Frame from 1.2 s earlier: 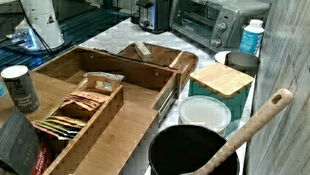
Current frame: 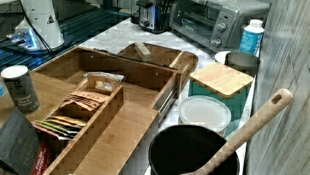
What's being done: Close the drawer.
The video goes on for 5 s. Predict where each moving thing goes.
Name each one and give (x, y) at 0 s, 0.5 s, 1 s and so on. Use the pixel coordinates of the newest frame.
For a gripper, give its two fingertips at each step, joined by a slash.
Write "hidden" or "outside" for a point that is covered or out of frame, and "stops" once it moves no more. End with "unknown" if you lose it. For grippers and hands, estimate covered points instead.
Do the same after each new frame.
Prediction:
black robot gripper: (162, 23)/(165, 23) (170, 29)/(173, 29) (178, 36)/(182, 35) (176, 42)/(180, 41) (167, 47)/(170, 47) (158, 53)/(161, 53) stops

